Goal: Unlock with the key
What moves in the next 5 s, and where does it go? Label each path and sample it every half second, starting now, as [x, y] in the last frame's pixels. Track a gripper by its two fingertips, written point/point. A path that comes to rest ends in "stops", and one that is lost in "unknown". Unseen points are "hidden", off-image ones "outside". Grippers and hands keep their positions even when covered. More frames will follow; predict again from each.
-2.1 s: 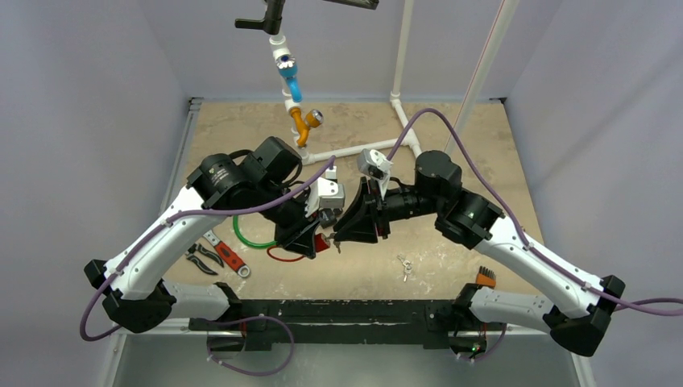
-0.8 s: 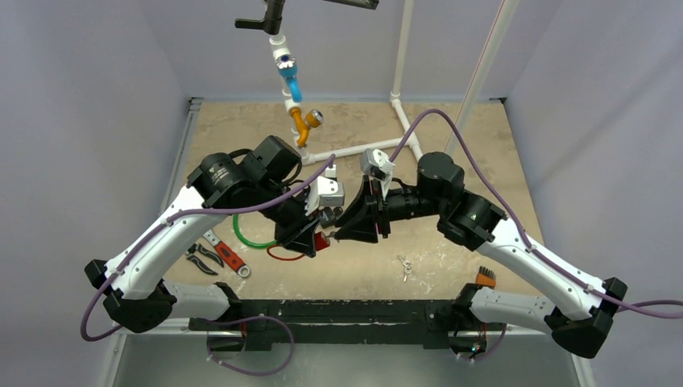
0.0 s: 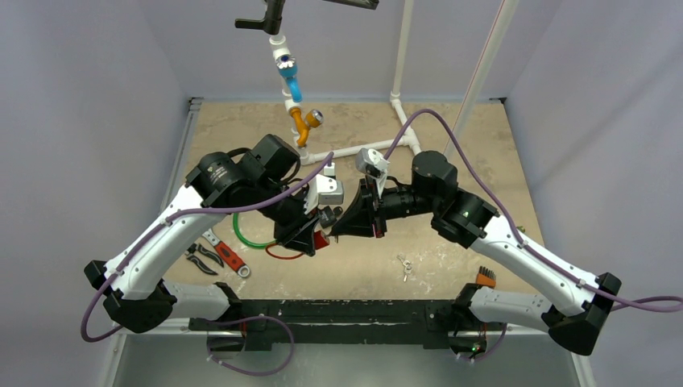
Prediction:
red cable padlock: [313, 244] [313, 243] [312, 243] [310, 242] [305, 239] [304, 230] [305, 231] [306, 230] [305, 228] hidden hidden
robot's left gripper: [315, 246]/[315, 252] [315, 246]/[315, 252] [315, 245]/[315, 251] [310, 246]/[311, 252] [306, 243]/[307, 249] [305, 232]/[305, 239] [308, 233]/[308, 239] [309, 233]/[309, 240] [304, 223]/[305, 229] [299, 211]/[300, 218] [301, 191]/[303, 199]
robot's right gripper: [332, 231]/[332, 229] [330, 228]/[330, 226] [328, 229]/[328, 227] [320, 234]/[320, 232] [318, 236]/[317, 230] [330, 242]/[331, 223] [324, 228]/[325, 218] [320, 224]/[321, 222] [318, 219]/[319, 217] [314, 213]/[314, 211] [316, 197]/[317, 196]

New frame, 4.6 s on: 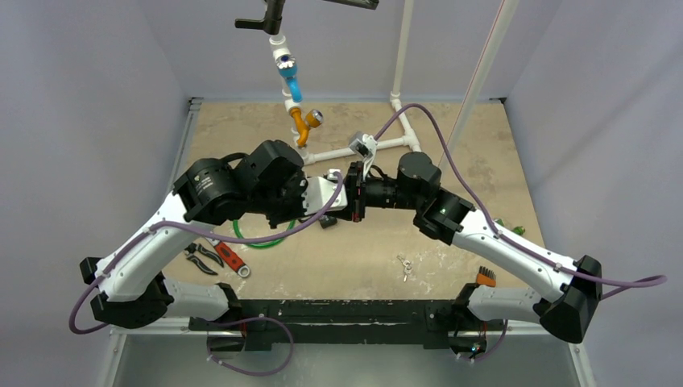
robot's left gripper: [300, 206]/[301, 213] [303, 186]/[304, 194] [303, 182]/[304, 189] [313, 176]/[315, 183] [318, 192]/[320, 200] [322, 198]/[324, 205] [325, 208]/[327, 215] [322, 212]/[325, 219] [318, 216]/[321, 222] [318, 214]/[321, 220] [323, 210]/[325, 216]
robot's right gripper: [314, 209]/[315, 208] [318, 194]/[319, 193] [319, 190]/[319, 189] [345, 195]/[353, 185] [355, 179]/[358, 173] [338, 180]/[340, 178] [344, 182]/[345, 180] [338, 191]/[339, 190] [332, 198]/[334, 197] [325, 212]/[326, 210] [364, 180]/[376, 164]

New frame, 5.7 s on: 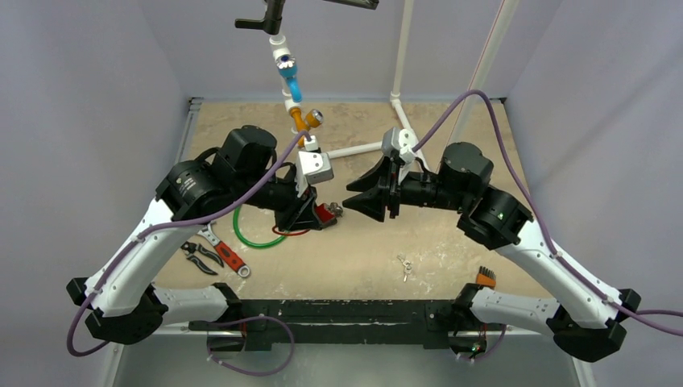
robot's right gripper: [343, 201]/[346, 187] [333, 209]/[334, 194] [331, 206]/[331, 202] [329, 209]/[328, 204] [333, 213]/[335, 194] [331, 203]/[331, 200] [334, 206]/[335, 204] [334, 206]/[334, 204] [340, 215]/[341, 203] [336, 205]/[337, 196] [336, 204]/[337, 198]

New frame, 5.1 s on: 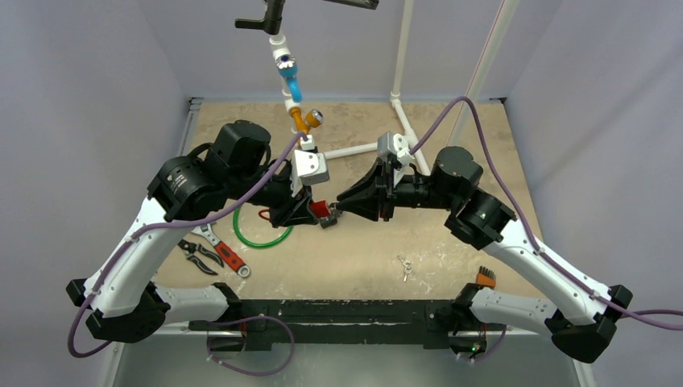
red cable padlock: [313, 211] [313, 211] [312, 212] [310, 214] [307, 215] [302, 215] [298, 215] [303, 226] [313, 223] stops
small silver key on ring: [334, 206] [334, 207] [332, 208] [330, 210] [327, 212] [323, 213] [319, 215] [323, 227] [332, 225] [325, 229] [333, 237]
robot's left gripper: [318, 213]/[319, 220] [318, 213]/[319, 220] [317, 214]/[318, 221] [316, 216]/[317, 223] [314, 217]/[316, 224] [308, 225]/[309, 232] [304, 217]/[305, 224] [311, 231]/[312, 237] [319, 229]/[319, 235] [312, 230]/[312, 238] [319, 225]/[317, 234]
robot's right gripper: [337, 204]/[337, 197] [336, 203]/[337, 197] [334, 204]/[334, 202] [333, 208]/[333, 206] [330, 209]/[330, 207] [319, 216]/[319, 214] [316, 215]/[317, 213] [319, 226]/[319, 224] [327, 225]/[327, 222] [319, 228]/[319, 226] [337, 246]/[337, 226]

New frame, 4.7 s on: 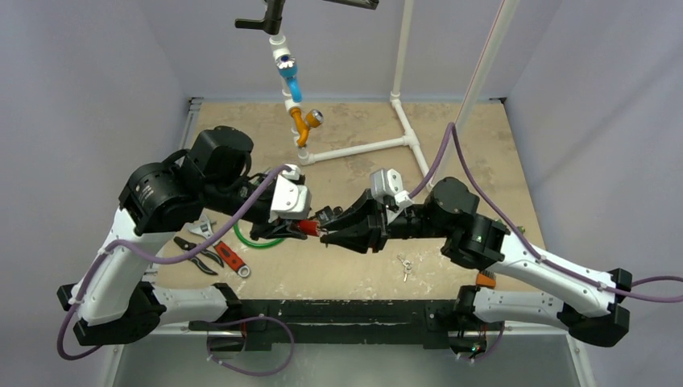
red cable padlock: [302, 227] [313, 235] [317, 239] [319, 232] [317, 222] [317, 216] [317, 215] stops
small silver key on ring: [322, 231] [333, 245] [334, 251] [337, 243] [337, 225] [338, 218] [338, 217] [337, 215] [337, 214] stops
robot's left gripper: [311, 227]/[309, 235] [319, 237]/[315, 246] [328, 233]/[324, 241] [325, 229]/[323, 238] [328, 219]/[327, 228] [328, 214]/[328, 224] stops
robot's right gripper: [319, 238]/[319, 228] [353, 238]/[355, 219] [351, 234]/[353, 217] [358, 224]/[360, 212] [340, 219]/[341, 211] [345, 213]/[346, 209] [337, 217]/[338, 207] [343, 213]/[343, 208] [343, 219]/[346, 202] [341, 211]/[342, 202] [338, 208]/[339, 205]

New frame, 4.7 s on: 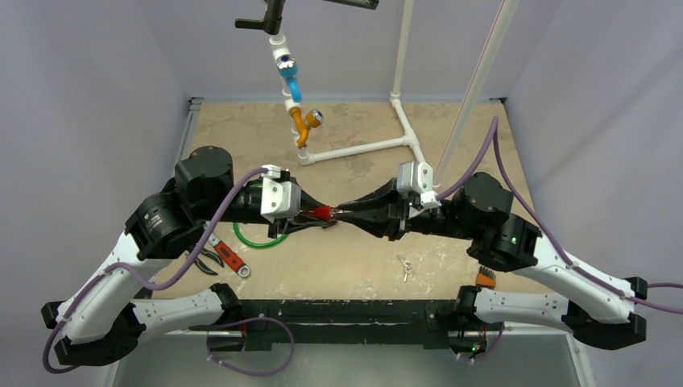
red cable padlock: [317, 213] [314, 208] [314, 205] [314, 201] [309, 200] [308, 199] [310, 200] [316, 203] [321, 206] [322, 209] [322, 213]
robot's left gripper: [330, 211]/[329, 220] [328, 208]/[328, 217] [316, 209]/[317, 217] [317, 198]/[318, 207] [316, 194]/[315, 202] [318, 190]/[317, 197] [331, 193]/[330, 198] [330, 194]/[330, 200] [329, 195]/[330, 203] [329, 209]/[328, 218] [328, 209]/[328, 218]
robot's right gripper: [337, 212]/[338, 205] [334, 206]/[335, 203] [324, 212]/[325, 209] [326, 203]/[326, 201] [324, 207]/[324, 205] [327, 203]/[327, 202] [332, 219]/[330, 207] [367, 202]/[377, 169] [356, 226]/[361, 179] [356, 206]/[358, 199] [341, 222]/[344, 202]

